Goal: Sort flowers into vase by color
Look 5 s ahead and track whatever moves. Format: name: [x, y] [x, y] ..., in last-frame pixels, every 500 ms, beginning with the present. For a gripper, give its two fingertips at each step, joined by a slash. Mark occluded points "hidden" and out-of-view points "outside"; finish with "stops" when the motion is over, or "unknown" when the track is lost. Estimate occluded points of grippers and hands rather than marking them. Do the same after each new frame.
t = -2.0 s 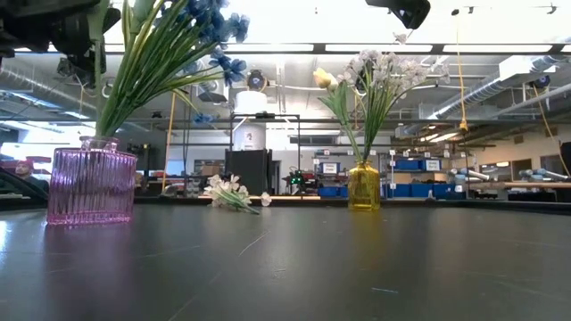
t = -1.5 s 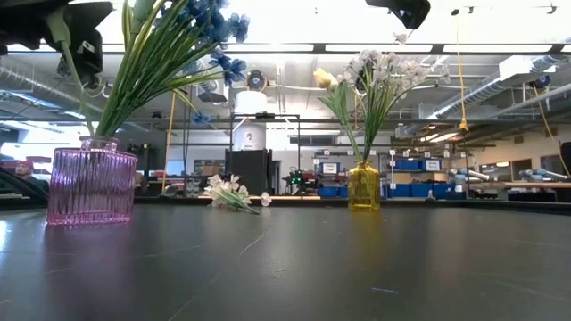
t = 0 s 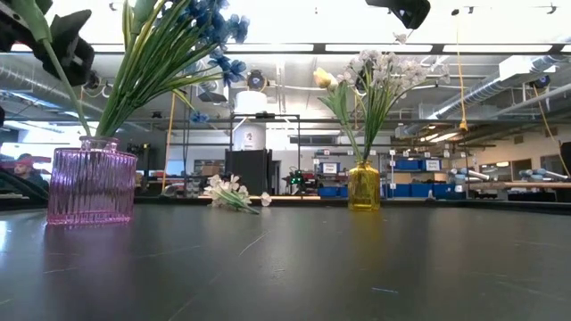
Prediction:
left gripper: [91, 12]/[52, 2] [81, 26]/[55, 16] [71, 41]/[58, 30] [75, 62]/[70, 51] [123, 99]/[113, 87] [138, 89]/[130, 73] [150, 55]/[143, 42] [162, 35]/[166, 21] [181, 51]/[195, 41] [200, 112]/[220, 107] [221, 148]/[236, 141]

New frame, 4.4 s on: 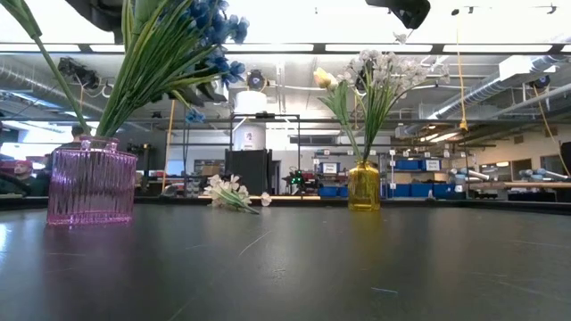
white flower bunch: [234, 194] [234, 194] [234, 194] [234, 194] [226, 197] [217, 196] [213, 195] [240, 178] [274, 157] [292, 120] [297, 79]
left gripper: [196, 104]/[217, 100] [217, 141]/[232, 134] [226, 168]/[241, 161] [232, 193]/[247, 187] [217, 202]/[234, 197] [207, 205]/[224, 201] [206, 205]/[219, 202] [234, 182]/[242, 179] [268, 152]/[272, 150] [284, 108]/[286, 105] [292, 66]/[291, 63]

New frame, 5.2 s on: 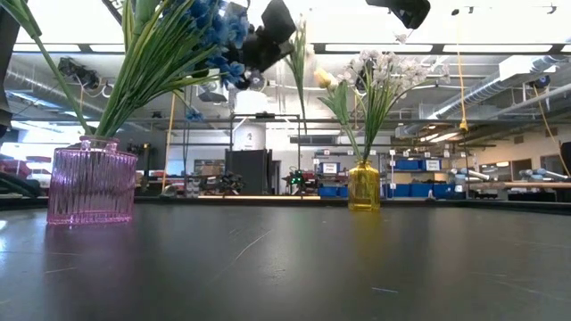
white flower bunch: [299, 62] [303, 45] [308, 37] [319, 20] [322, 15] [322, 14] [325, 10] [328, 7] [328, 7] [325, 6] [319, 5]
left gripper: [294, 49]/[294, 45] [297, 29]/[296, 25] [302, 20]/[301, 15] [309, 1]/[306, 0] [310, 0]/[307, 0] [310, 0]/[307, 0] outside outside outside outside outside
right gripper: [366, 3]/[371, 0] [366, 3]/[371, 0] [366, 3]/[371, 0] [366, 3]/[371, 0] outside outside outside [325, 6]/[326, 1] [326, 10]/[323, 3] [322, 5]/[322, 2] [317, 3]/[318, 1]

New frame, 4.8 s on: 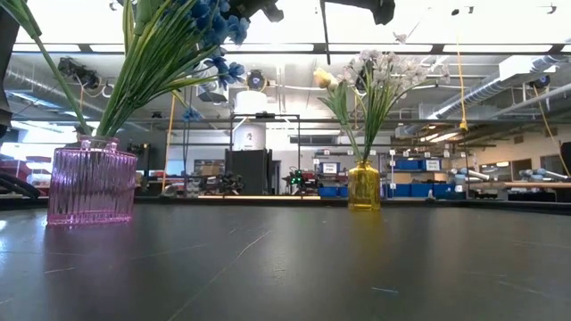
white flower bunch: [322, 5] [313, 4] [312, 7] [320, 6] [321, 6] [329, 5] [346, 4] [361, 4] [364, 5] stops
right gripper: [320, 1]/[321, 0] [312, 7]/[313, 4] [312, 13]/[311, 7] [315, 19]/[313, 11] [317, 23]/[315, 16] [325, 21]/[324, 14] [343, 5]/[342, 2] [356, 9]/[355, 4] [360, 15]/[359, 9] [359, 10]/[358, 5] [360, 8]/[359, 3]

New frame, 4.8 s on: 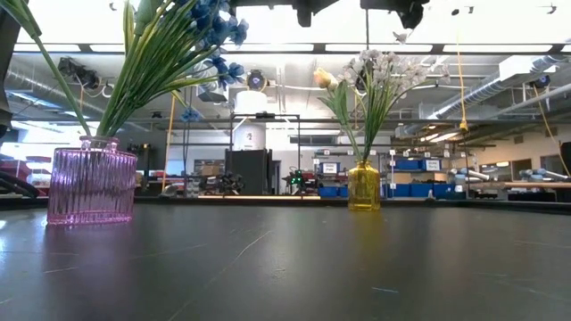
white flower bunch: [367, 4] [363, 5] [360, 5] [359, 4] [353, 4] [353, 5] [352, 7] [351, 8] [346, 11] [336, 20] [329, 32]
left gripper: outside outside outside outside outside outside outside outside outside [336, 4]/[335, 1] [328, 11]/[326, 9]
right gripper: [361, 7]/[360, 3] [358, 10]/[357, 5] [354, 13]/[354, 7] [353, 5]/[353, 2] [347, 7]/[346, 2] [348, 13]/[347, 7] [349, 18]/[349, 12] [352, 19]/[357, 9] [375, 12]/[382, 3] [392, 7]/[400, 0] [394, 9]/[402, 0]

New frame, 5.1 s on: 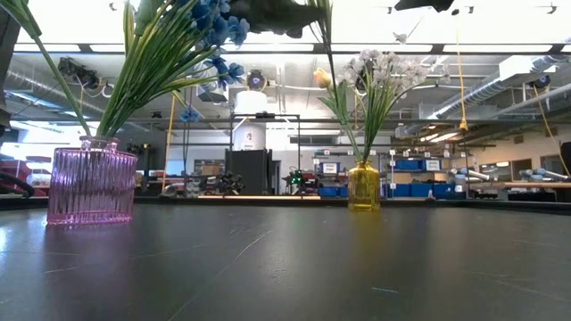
white flower bunch: [327, 35] [340, 50] [350, 63] [354, 72] [355, 82] [357, 91] [354, 99] [353, 106] [352, 112] stops
yellow glass vase: [364, 187] [364, 187] [364, 187] [364, 187] [364, 187] [363, 187] [357, 187] [352, 187] [346, 187] stops
white flower bunch: [382, 107] [382, 107] [382, 107] [382, 107] [382, 107] [382, 107] [378, 108] [374, 109] [369, 110] stops
yellow tulip: [344, 122] [344, 122] [344, 122] [344, 122] [344, 122] [344, 122] [340, 123] [337, 124] [333, 124] stops
left gripper: [326, 13]/[324, 11] [342, 40]/[341, 37] [355, 59]/[353, 57] [358, 70]/[356, 67] [359, 81]/[357, 79] [360, 93]/[358, 90] [357, 102]/[355, 99] [354, 111]/[352, 108] [350, 117]/[349, 115] [350, 118]/[342, 122] [326, 87]/[320, 99]

